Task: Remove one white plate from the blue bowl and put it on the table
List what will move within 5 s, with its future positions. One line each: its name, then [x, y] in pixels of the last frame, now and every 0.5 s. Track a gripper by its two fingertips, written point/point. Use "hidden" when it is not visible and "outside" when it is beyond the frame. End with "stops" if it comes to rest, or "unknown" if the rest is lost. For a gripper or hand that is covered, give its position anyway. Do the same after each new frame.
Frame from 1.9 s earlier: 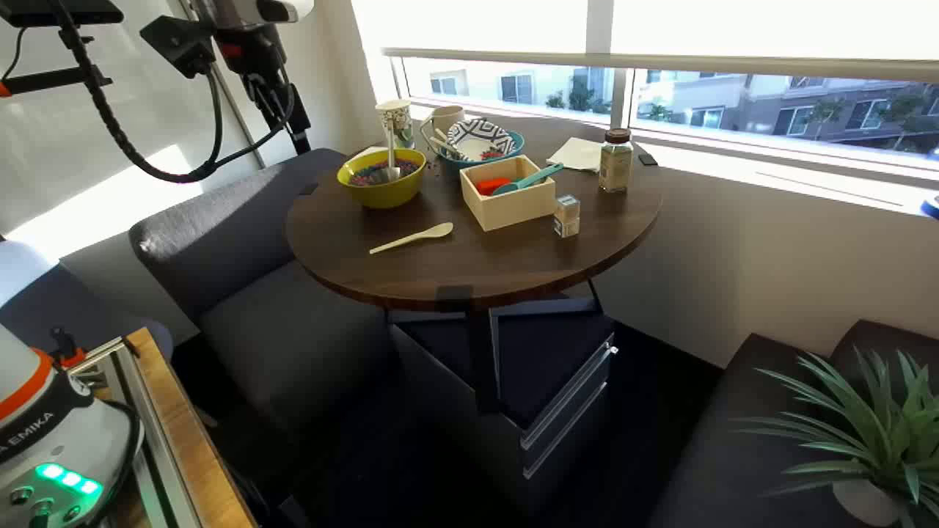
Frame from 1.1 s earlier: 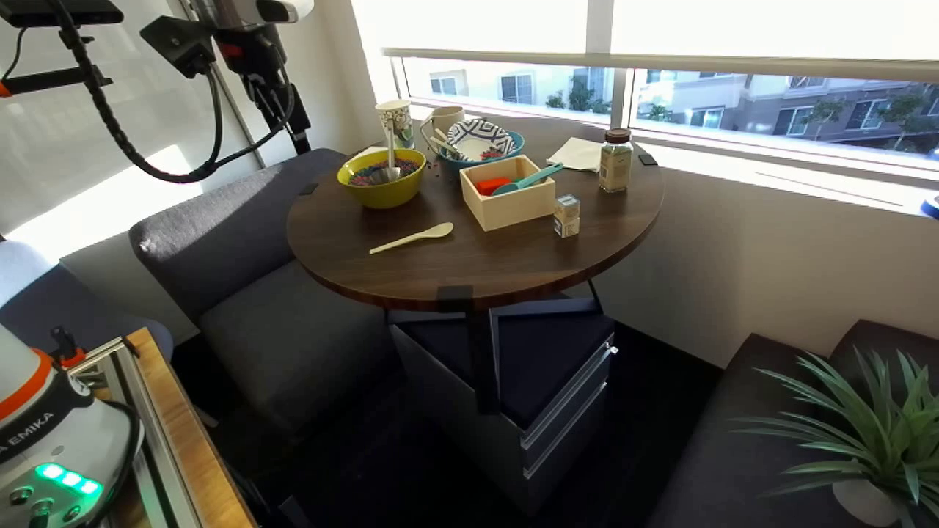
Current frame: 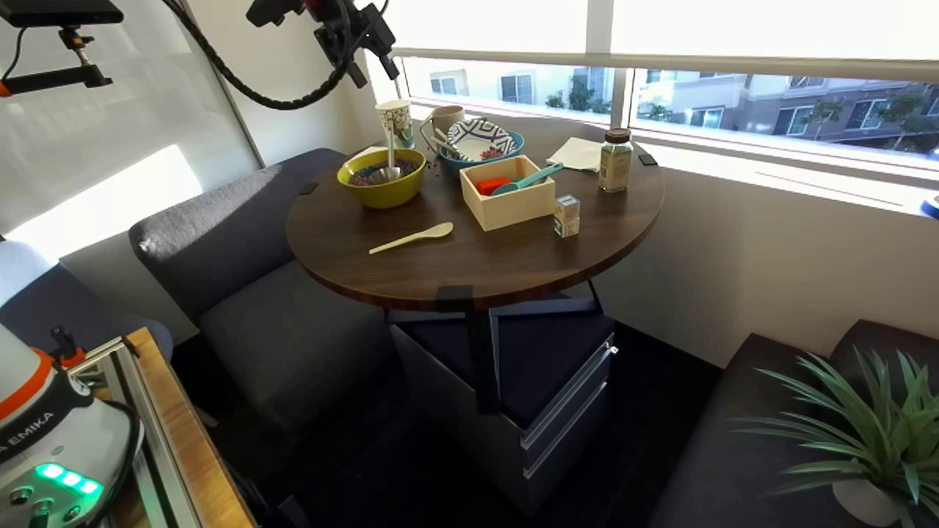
gripper: [396, 78]/[365, 86] [431, 92]/[400, 103] [450, 104]/[421, 115] [459, 123]/[431, 131] [458, 122]/[430, 130] [463, 120]/[434, 127] [473, 124]/[441, 129] [476, 130]/[455, 132] [469, 136]/[465, 136] [467, 135]/[466, 135] [461, 132]/[460, 132]

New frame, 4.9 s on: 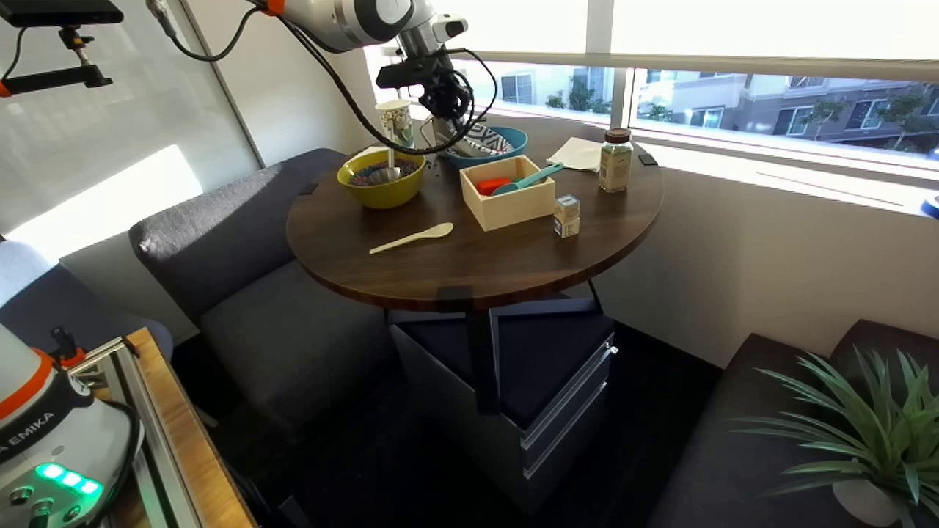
white patterned plate: [474, 138] [477, 134] [493, 108] [511, 81] [535, 84] [547, 100] [555, 115] [551, 127] [546, 138] stops
gripper: [461, 133]/[460, 133] [464, 126]/[463, 126] [473, 106]/[472, 107] [495, 81]/[494, 82] [519, 82]/[518, 83] [527, 99]/[526, 99] [537, 113]/[535, 113] [539, 118]/[535, 119] [545, 105]/[524, 110] [532, 97]/[502, 105] [501, 81]/[470, 90]

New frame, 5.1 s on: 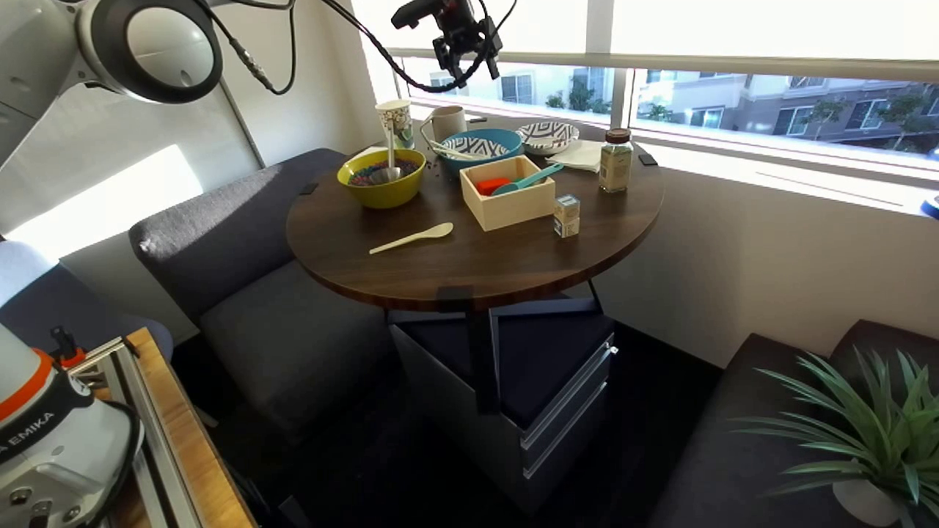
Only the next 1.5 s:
gripper: [497, 79]/[466, 88] [486, 62]/[457, 72] [473, 43]/[447, 51] [466, 33]/[441, 41]

